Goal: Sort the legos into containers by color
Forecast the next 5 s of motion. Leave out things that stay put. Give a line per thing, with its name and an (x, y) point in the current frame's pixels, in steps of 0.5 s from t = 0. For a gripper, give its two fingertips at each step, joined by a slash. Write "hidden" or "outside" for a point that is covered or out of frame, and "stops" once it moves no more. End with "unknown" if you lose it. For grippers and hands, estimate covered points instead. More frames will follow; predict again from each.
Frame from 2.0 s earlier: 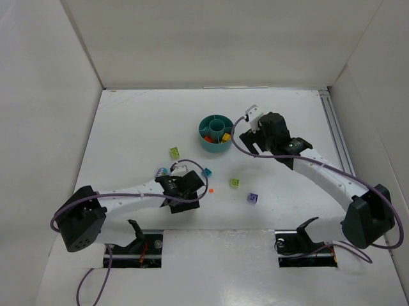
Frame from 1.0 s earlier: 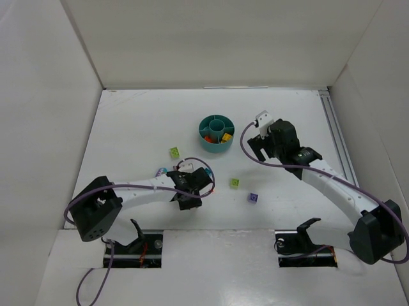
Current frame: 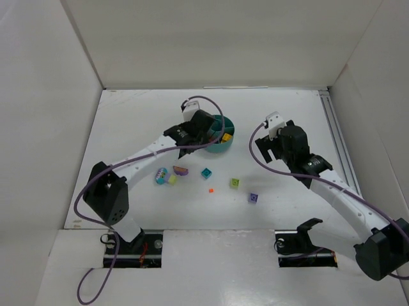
tiny orange lego: (211, 190) (211, 190) hidden hidden hidden hidden hidden hidden (218, 170) hidden hidden
robot's left gripper: (202, 141)/(204, 141) (210, 134)/(212, 133) (205, 135)/(217, 133) (175, 158)/(198, 151) (164, 170)/(186, 161) (164, 171)/(186, 161) (164, 171)/(186, 162) (167, 165)/(189, 157) (158, 158)/(179, 147) stops
robot's right gripper: (266, 147)/(286, 136) (272, 147)/(293, 137) (266, 149)/(285, 137) (223, 187)/(230, 169) (210, 191)/(212, 181) (209, 191)/(211, 184) (209, 190)/(210, 188) (215, 174)/(215, 173) (218, 156)/(220, 152) (218, 176)/(222, 166) (217, 173)/(221, 165)

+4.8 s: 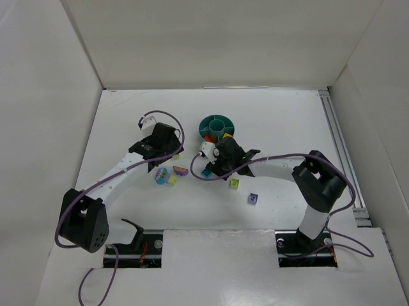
robot's left gripper: (156, 159)/(177, 148) (156, 158)/(176, 147) (156, 159)/(176, 148) (155, 159)/(176, 148) (155, 159)/(175, 148) (158, 159)/(178, 148) (170, 167)/(191, 159) (176, 177)/(197, 170) (176, 177)/(193, 167) (180, 172)/(187, 167) (188, 163)/(192, 161)
robot's right gripper: (217, 174)/(221, 165) (217, 172)/(221, 165) (217, 170)/(219, 168) (217, 162)/(218, 160) (209, 132)/(210, 132) (214, 139)/(216, 134) (242, 155)/(256, 139) (255, 157)/(272, 144) stops

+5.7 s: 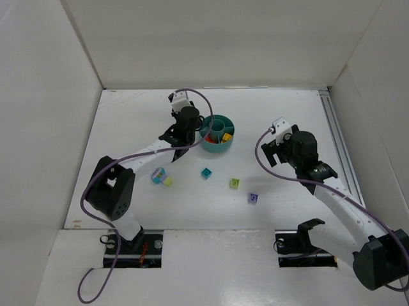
robot's left gripper: (191, 114)/(196, 113) (201, 113)/(205, 112) (202, 115)/(208, 114) (197, 119)/(208, 117) (182, 116)/(204, 110) (174, 147)/(195, 140) (173, 149)/(194, 142) (171, 151)/(191, 143) (151, 158)/(169, 145) (145, 163)/(162, 149) (146, 171)/(163, 157)
robot's right gripper: (268, 151)/(287, 139) (272, 151)/(292, 140) (274, 149)/(293, 139) (273, 149)/(292, 138) (248, 177)/(263, 163) (244, 203)/(260, 195) (247, 198)/(257, 195) (240, 187)/(248, 181) (202, 130)/(207, 121) (201, 122)/(205, 113) (202, 124)/(205, 115)

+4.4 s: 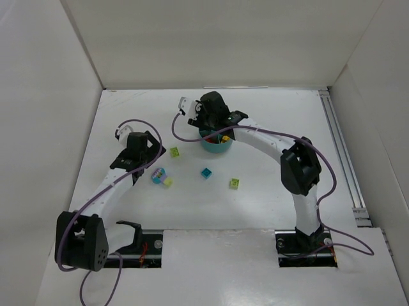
teal oval lego with lavender brick: (159, 176) (159, 176) (159, 176) (159, 176) (159, 176) (160, 176) (162, 176) (166, 179) (171, 183) (171, 183) hidden
pale yellow-green lego: (168, 182) (168, 182) (168, 182) (168, 182) (168, 182) (168, 182) (170, 182) (175, 180) (179, 177) (179, 177) hidden
robot's left gripper: (145, 162)/(162, 148) (146, 171)/(163, 156) (145, 174)/(161, 159) (144, 176)/(160, 161) (147, 186)/(162, 169) (150, 183)/(164, 166) (155, 178)/(166, 166) (158, 178)/(165, 172) (163, 170)/(174, 163) (163, 176)/(180, 170) (175, 185)/(192, 182)
robot's right gripper: (201, 122)/(204, 112) (202, 124)/(205, 114) (204, 129)/(207, 117) (204, 125)/(209, 110) (212, 122)/(221, 105) (214, 129)/(223, 112) (216, 129)/(226, 113) (219, 131)/(229, 115) (224, 135)/(234, 119) (222, 139)/(232, 123) (220, 141)/(229, 124)

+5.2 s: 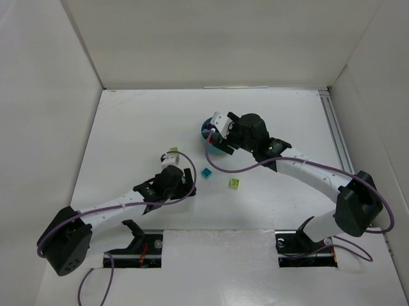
pale yellow-green lego: hidden hidden hidden hidden hidden (227, 165) (227, 163) (224, 160) (226, 156) (233, 147) (227, 127)
robot's left gripper: (177, 190)/(195, 188) (177, 188)/(193, 185) (181, 187)/(198, 185) (184, 187)/(197, 186) (198, 173)/(212, 176) (216, 173)/(227, 181) (213, 167)/(225, 175) (212, 166)/(225, 174) (211, 166)/(224, 173) (210, 167)/(223, 175) (195, 158)/(209, 160)
robot's right gripper: (219, 141)/(228, 124) (219, 141)/(228, 124) (220, 141)/(229, 124) (221, 142)/(230, 125) (230, 147)/(241, 131) (234, 158)/(240, 143) (227, 168)/(230, 157) (225, 165)/(227, 159) (225, 163)/(226, 160) (234, 150)/(237, 146) (241, 130)/(245, 124)

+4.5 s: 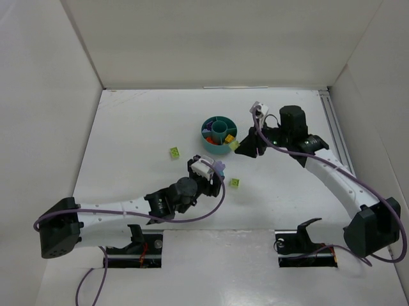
pale yellow-green lego: (234, 145) (227, 125) (220, 111) hidden hidden hidden hidden hidden hidden hidden hidden
robot's left gripper: (210, 168)/(223, 175) (193, 156)/(207, 157) (168, 134)/(181, 131) (171, 136)/(184, 133) (173, 137)/(186, 134) (173, 136)/(186, 134) (174, 134)/(187, 132) (179, 130)/(192, 128) (183, 126)/(196, 125) stops
robot's right gripper: (235, 150)/(238, 145) (240, 128)/(244, 122) (218, 114)/(220, 107) (222, 113)/(224, 106) (227, 117)/(229, 110) (229, 121)/(231, 115) (229, 122)/(231, 116) (229, 122)/(231, 115) (226, 121)/(228, 114) (226, 122)/(228, 115) (225, 125)/(228, 118)

